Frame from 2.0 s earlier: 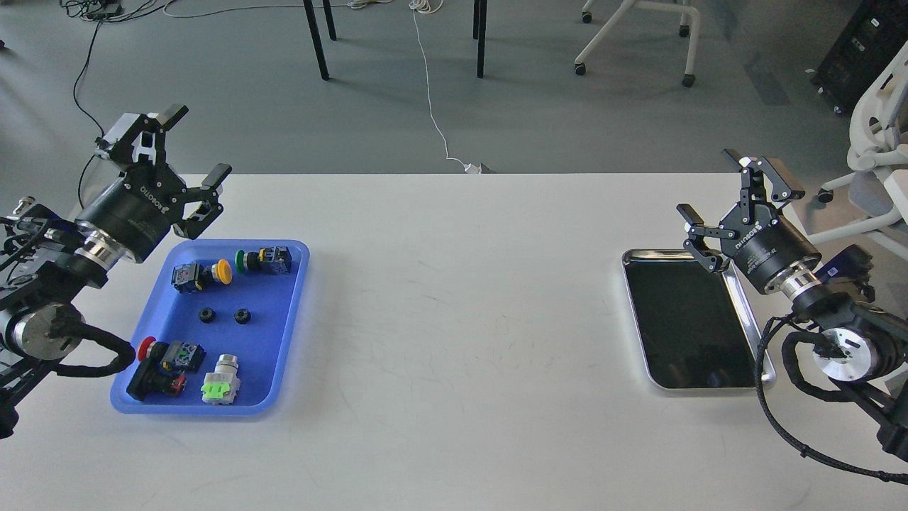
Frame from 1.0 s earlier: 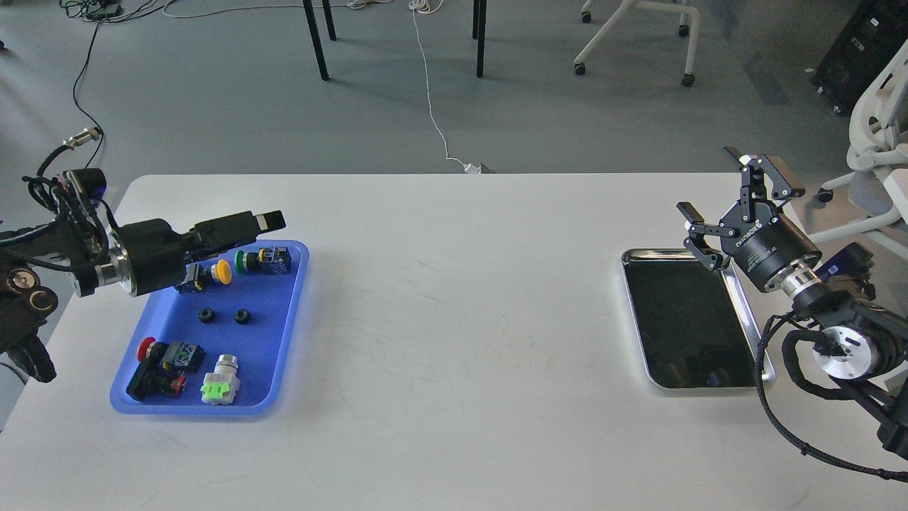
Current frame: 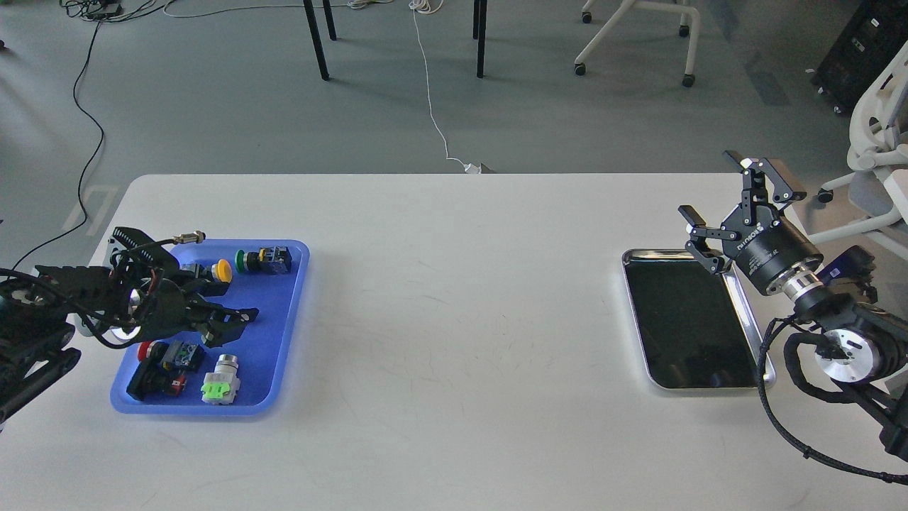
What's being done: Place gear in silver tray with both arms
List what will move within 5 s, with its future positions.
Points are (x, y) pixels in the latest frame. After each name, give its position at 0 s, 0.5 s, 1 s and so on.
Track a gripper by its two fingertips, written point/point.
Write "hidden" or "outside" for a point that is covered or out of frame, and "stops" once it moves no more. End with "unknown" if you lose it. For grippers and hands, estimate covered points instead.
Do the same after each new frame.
small black gear: hidden (243, 315) (244, 315) (277, 265) (420, 265) (485, 313) (508, 350) (523, 361) stops
robot's left gripper: (255, 313)/(228, 292) (253, 322)/(234, 306) (245, 317)/(238, 311) (274, 265)/(267, 258) (433, 263)/(427, 252) (492, 319)/(488, 308) (518, 348)/(510, 329) (511, 350)/(492, 308) (498, 198)/(469, 205) (291, 124)/(322, 172) (258, 115)/(301, 164)
robot's right gripper: (726, 154)/(684, 204) (727, 153)/(685, 203) (727, 152)/(685, 202) (728, 150)/(686, 200) (748, 154)/(706, 203) (771, 161)/(730, 210) (775, 161)/(734, 210) (773, 161)/(733, 210) (721, 161)/(699, 211) (594, 234)/(626, 241) (537, 348)/(562, 310)

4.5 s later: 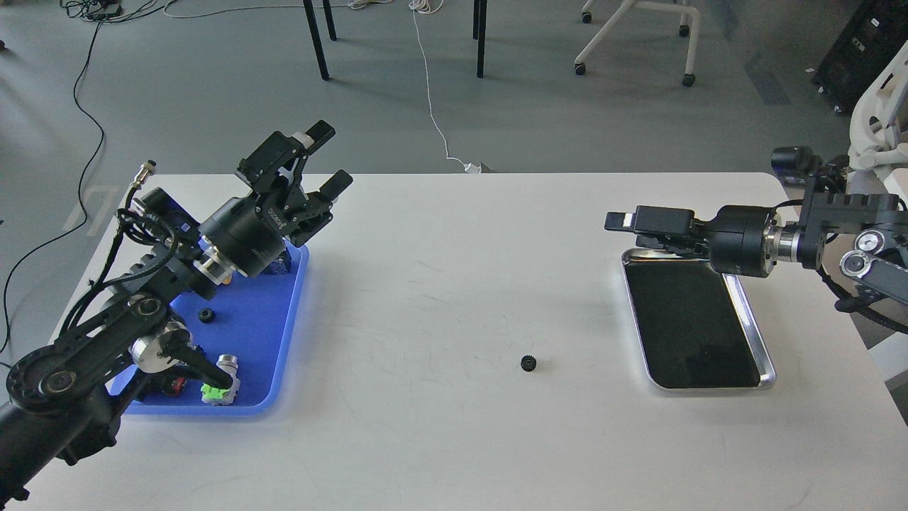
small black gear: (528, 363) (528, 363) (528, 363) hidden (528, 363) (524, 363) (522, 358) (547, 282) (668, 268) (672, 296) (674, 301)
robot's left gripper: (300, 125)/(328, 173) (257, 116)/(301, 164) (258, 113)/(302, 162) (250, 109)/(297, 158) stops
robot's right gripper: (598, 230)/(629, 240) (538, 343)/(563, 306) (525, 377)/(542, 336) (510, 380)/(521, 347) (518, 379)/(526, 355) (519, 374)/(523, 363) (520, 371)/(523, 363) (541, 292)/(544, 285) (666, 271)/(671, 265) (662, 306)/(688, 280) (633, 236)/(673, 220)

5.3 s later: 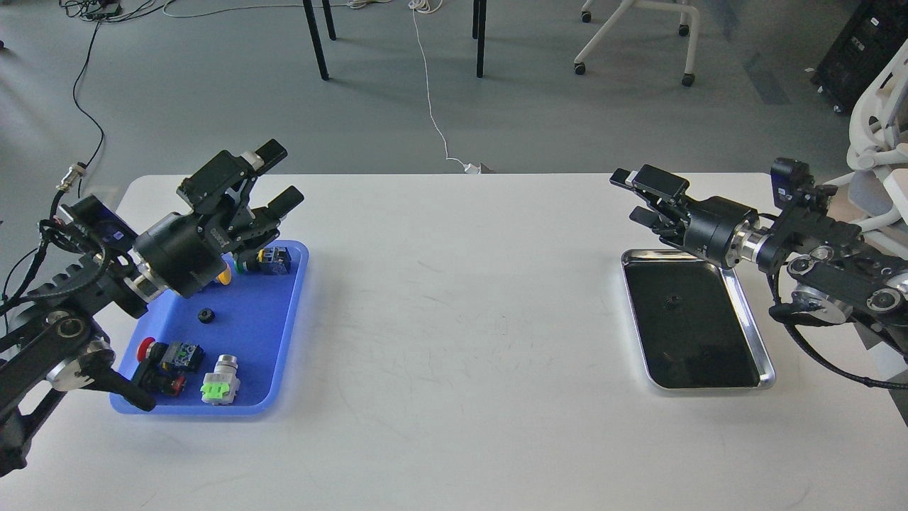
small black gear: (207, 315) hidden (207, 315) (210, 315) (214, 315) (240, 300) (314, 281) (447, 308) (499, 343) (498, 351) (497, 351)
robot's left gripper: (277, 147)/(295, 190) (243, 302)/(202, 283) (229, 316)/(188, 293) (220, 326)/(188, 309) (214, 320)/(206, 316) (221, 308)/(214, 305) (319, 274)/(313, 268) (458, 301)/(454, 292) (515, 345)/(510, 335) (508, 367)/(491, 329) (533, 312)/(505, 269)
robot's right gripper: (614, 177)/(631, 211) (642, 175)/(630, 223) (640, 174)/(627, 223) (641, 171)/(628, 220) (642, 171)/(629, 220) (642, 171)/(629, 220) (647, 168)/(634, 217) (655, 168)/(642, 217) (659, 170)/(645, 218) (660, 170)/(646, 218) (665, 157)/(651, 207)

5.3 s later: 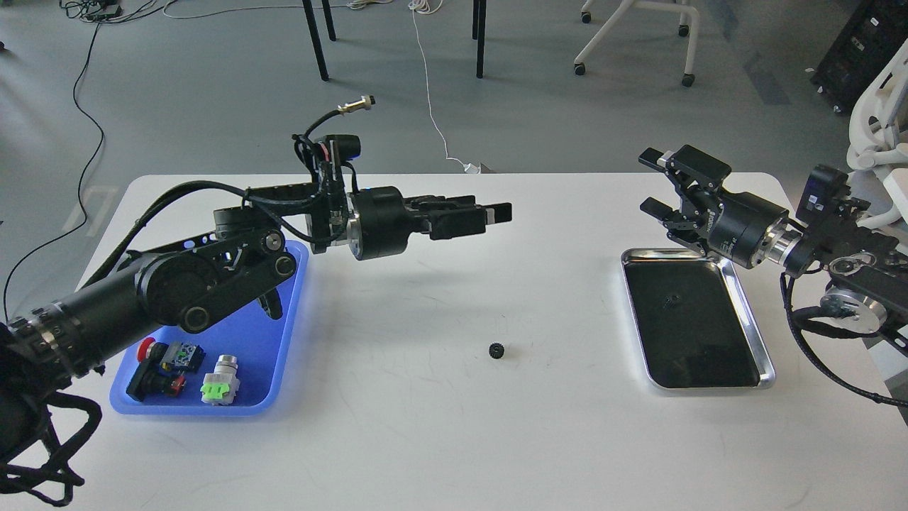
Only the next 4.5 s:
small black gear: (497, 351) (497, 351) (497, 351) (497, 351) (496, 351) (501, 347) (569, 289) (688, 301) (710, 331) (707, 342)
robot's left gripper: (493, 187)/(463, 193) (296, 94)/(322, 143) (298, 90)/(327, 140) (295, 88)/(324, 139) (295, 85)/(324, 136) (294, 85)/(323, 135) (294, 84)/(324, 135) (305, 87)/(335, 138) stops
robot's right gripper: (632, 163)/(637, 205) (544, 294)/(578, 270) (512, 364)/(531, 319) (486, 371)/(497, 331) (492, 371)/(500, 343) (488, 365)/(491, 354) (527, 299)/(530, 289) (696, 314)/(701, 303) (703, 348)/(726, 311) (622, 245)/(659, 235)

